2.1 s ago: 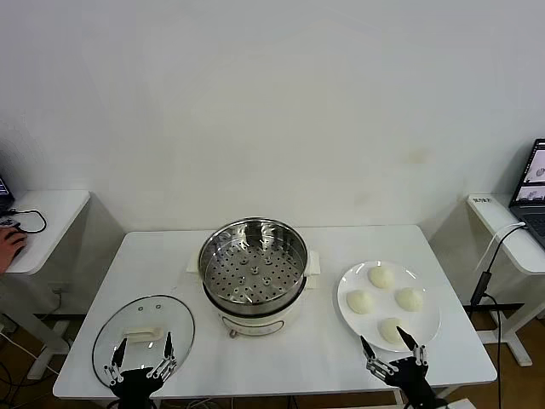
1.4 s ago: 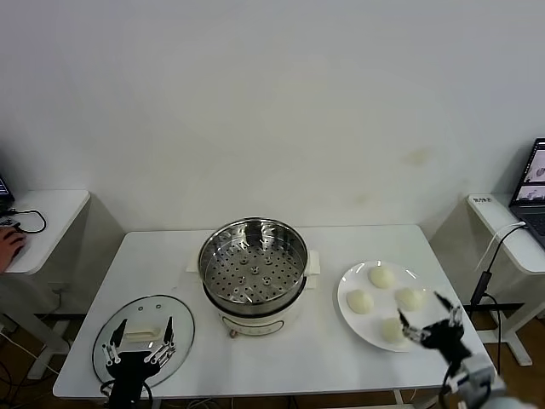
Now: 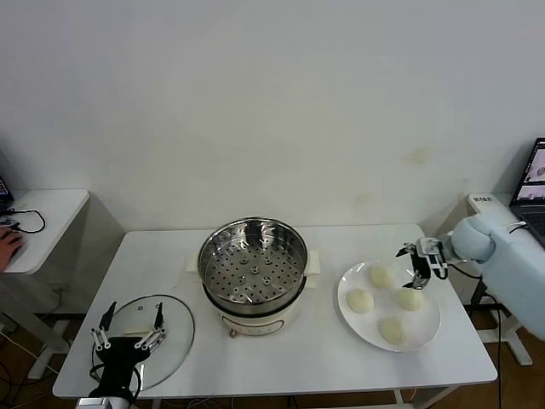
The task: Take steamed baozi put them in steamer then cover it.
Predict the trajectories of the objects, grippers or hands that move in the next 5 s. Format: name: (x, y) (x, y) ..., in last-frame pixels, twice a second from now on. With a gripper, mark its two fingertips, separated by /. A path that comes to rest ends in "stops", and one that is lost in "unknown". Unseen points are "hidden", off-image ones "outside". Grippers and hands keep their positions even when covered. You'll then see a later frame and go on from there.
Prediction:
white baozi: (381, 276) (381, 276) (380, 275) (382, 265) (369, 232) (322, 206) (265, 223) (252, 235) (248, 242) stops
robot's left gripper: (119, 303)/(162, 304) (114, 303)/(158, 304) (112, 303)/(157, 303) (112, 303)/(156, 304) (120, 303)/(164, 305) (114, 298)/(158, 300) (104, 300)/(149, 300) (98, 300)/(144, 300) (97, 299)/(144, 298) (101, 295)/(147, 295) (108, 288)/(154, 290)
robot's right gripper: (396, 260)/(401, 289) (385, 263)/(391, 290) (381, 266)/(385, 288) (382, 260)/(386, 277) (368, 210)/(373, 230) (292, 192)/(302, 213) (249, 218)/(265, 233) (245, 232)/(263, 243) (239, 236)/(263, 248) (249, 208)/(274, 229) (333, 208)/(349, 239)

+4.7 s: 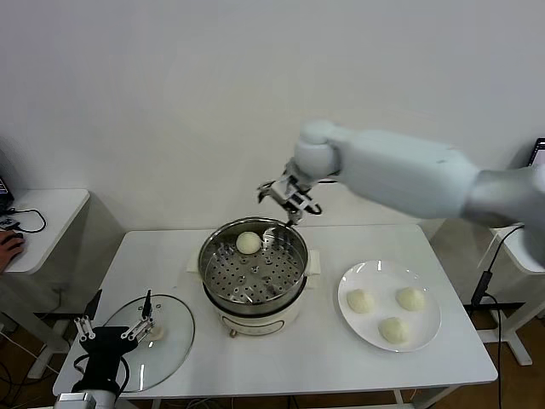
white baozi: (360, 301) (360, 301) (360, 301) (360, 300) (360, 300) (360, 290) (359, 242) (295, 243) (235, 249) (221, 262) (221, 267)
robot's left gripper: (104, 291)/(151, 292) (110, 287)/(155, 289) (107, 288)/(152, 290) (102, 292)/(147, 293) (101, 294)/(145, 294) (101, 292)/(146, 293) (104, 288)/(149, 289) (101, 284)/(146, 285) (94, 281)/(140, 281) stops
robot's right gripper: (277, 199)/(298, 226) (359, 226)/(371, 258) (370, 273)/(379, 304) (365, 287)/(372, 317) (359, 290)/(364, 314) (365, 281)/(369, 301) (353, 223)/(356, 245) (282, 210)/(284, 233) (234, 242)/(235, 264) (223, 253)/(222, 275) (231, 237)/(233, 267)

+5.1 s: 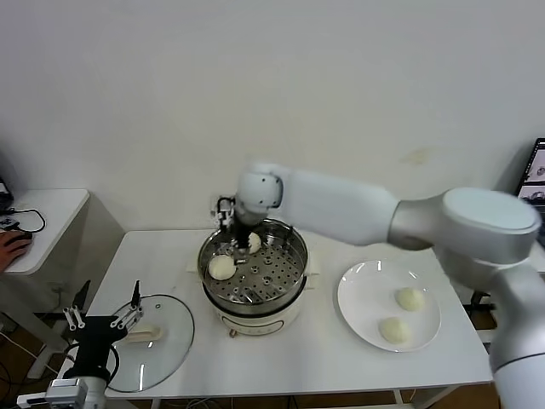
white baozi: (393, 330) (393, 330) (393, 330) (393, 330) (393, 330) (393, 330) (393, 318) (381, 275) (318, 234) (270, 242) (253, 275)
robot's left gripper: (93, 281)/(139, 282) (102, 281)/(148, 283) (108, 286)/(152, 288) (108, 290)/(152, 292) (107, 293)/(150, 295) (107, 293)/(150, 295) (106, 291)/(150, 293) (107, 289)/(151, 291) (106, 287)/(151, 289) (96, 286)/(142, 287) (90, 285)/(137, 286)
robot's right gripper: (238, 229)/(241, 260) (319, 217)/(331, 249) (385, 263)/(399, 295) (399, 304)/(413, 337) (396, 312)/(408, 343) (392, 317)/(402, 343) (392, 310)/(399, 332) (387, 253)/(392, 275) (318, 201)/(325, 225) (258, 232)/(272, 252) (244, 271)/(265, 284)

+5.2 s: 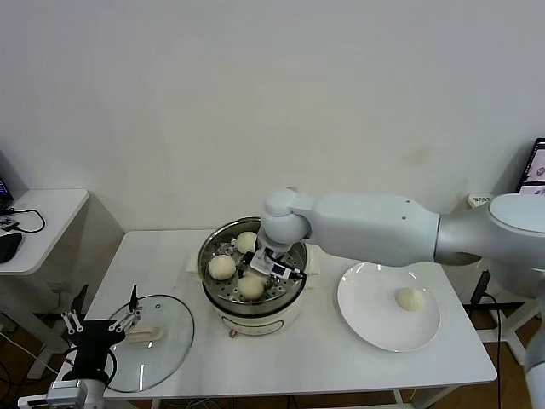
white baozi: (410, 298) (410, 298) (410, 298) (410, 298) (410, 298) (410, 298) (409, 294) (409, 285) (409, 275) (354, 212) (278, 228)
robot's left gripper: (90, 286)/(137, 286) (90, 286)/(136, 286) (91, 282)/(138, 283) (101, 279)/(147, 281) (109, 282)/(153, 285) (103, 285)/(148, 288) (101, 286)/(146, 288) (101, 287)/(145, 289) (101, 285)/(146, 287) (106, 282)/(150, 284) (103, 280)/(148, 283)
robot's right gripper: (242, 279)/(265, 292) (239, 278)/(269, 292) (260, 226)/(286, 250) (350, 215)/(362, 246) (413, 263)/(420, 294) (418, 277)/(423, 306) (408, 282)/(412, 309) (408, 286)/(410, 307) (406, 266)/(408, 286) (352, 202)/(354, 224) (279, 217)/(280, 240)

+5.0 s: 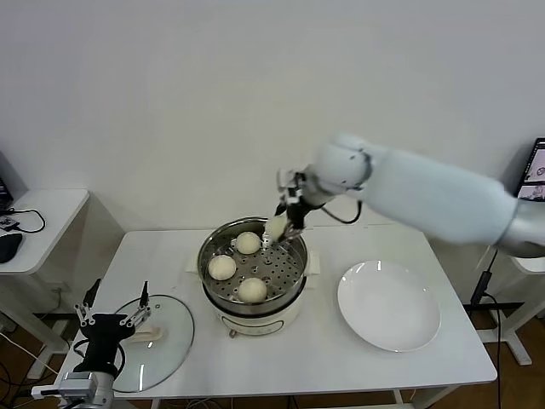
white baozi: (278, 228) (272, 255) (275, 262) stops
robot's left gripper: (103, 280)/(148, 283) (102, 279)/(147, 282) (101, 280)/(146, 282) (100, 280)/(145, 282) (105, 280)/(149, 282) (104, 284)/(147, 291) (99, 316)/(122, 336) (114, 329)/(124, 350) (133, 323)/(139, 345) (136, 316)/(141, 338) (136, 304)/(141, 326)
robot's right gripper: (279, 217)/(280, 240) (275, 244)/(275, 266) (277, 249)/(277, 273) (275, 223)/(272, 254) (285, 182)/(267, 213) (381, 183)/(345, 197) (488, 244)/(446, 244) (512, 273)/(468, 269) (517, 286)/(473, 281) (517, 291)/(473, 285) (513, 294)/(470, 288)

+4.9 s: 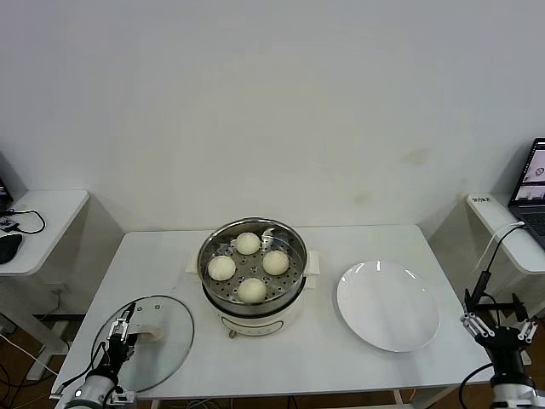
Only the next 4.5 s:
glass lid: (143, 343) (140, 341) (137, 338) (117, 318) (114, 282) (158, 255) (212, 249) (241, 255) (247, 260) (254, 264)
robot's left gripper: (135, 305)/(140, 327) (136, 299)/(142, 319) (137, 305)/(139, 311) (121, 294)/(122, 296) (94, 249)/(95, 251) (147, 223)/(148, 225) (203, 212)/(204, 215) (242, 218)/(242, 220) (249, 224)/(249, 227) (252, 228)/(253, 231)
robot's right gripper: (515, 294)/(471, 288) (513, 294)/(469, 288) (510, 292)/(466, 286) (502, 287)/(459, 283) (496, 287)/(453, 283) (482, 287)/(439, 285) (464, 285)/(422, 284) (452, 285)/(411, 285) (447, 285)/(406, 285) (444, 284)/(404, 284)

